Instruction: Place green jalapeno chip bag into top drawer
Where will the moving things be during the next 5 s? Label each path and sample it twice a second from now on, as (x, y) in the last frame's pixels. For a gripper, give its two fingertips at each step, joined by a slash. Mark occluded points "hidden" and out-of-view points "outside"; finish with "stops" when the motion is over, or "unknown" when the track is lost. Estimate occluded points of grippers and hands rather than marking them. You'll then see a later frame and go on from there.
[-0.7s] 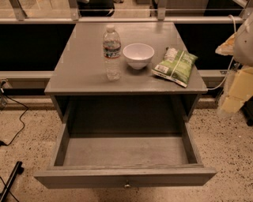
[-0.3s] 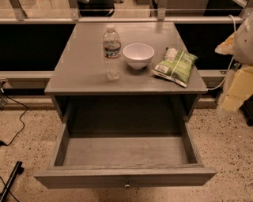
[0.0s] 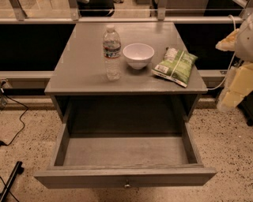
green jalapeno chip bag: (175, 66) (175, 66) (175, 66) (175, 66) (175, 66) (173, 65) (171, 65) (172, 68) (174, 84) (175, 100) (176, 108)
robot gripper with yellow fingers: (216, 47)/(220, 109) (202, 36)/(206, 87) (192, 36)/(193, 80) (187, 45)/(184, 81) (184, 60)/(181, 78) (180, 70)/(179, 74) (179, 69)/(179, 71) (186, 61)/(186, 64) (191, 76)/(191, 80) (194, 94)/(194, 98) (195, 102)/(195, 107)

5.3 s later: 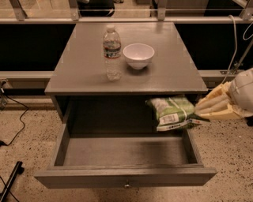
green jalapeno chip bag: (176, 113) (184, 150) (182, 159) (170, 152) (159, 145) (155, 139) (151, 140) (149, 142) (149, 144) (150, 146) (152, 149)
robot gripper with yellow fingers: (195, 108)/(196, 112) (197, 131)/(198, 136) (194, 141)/(195, 146) (181, 135)/(182, 139) (168, 129)/(169, 133) (164, 126)/(165, 129) (161, 128)/(162, 131) (159, 131)/(160, 134) (159, 134)/(159, 137) (156, 129)/(160, 145) (154, 124)/(161, 152)

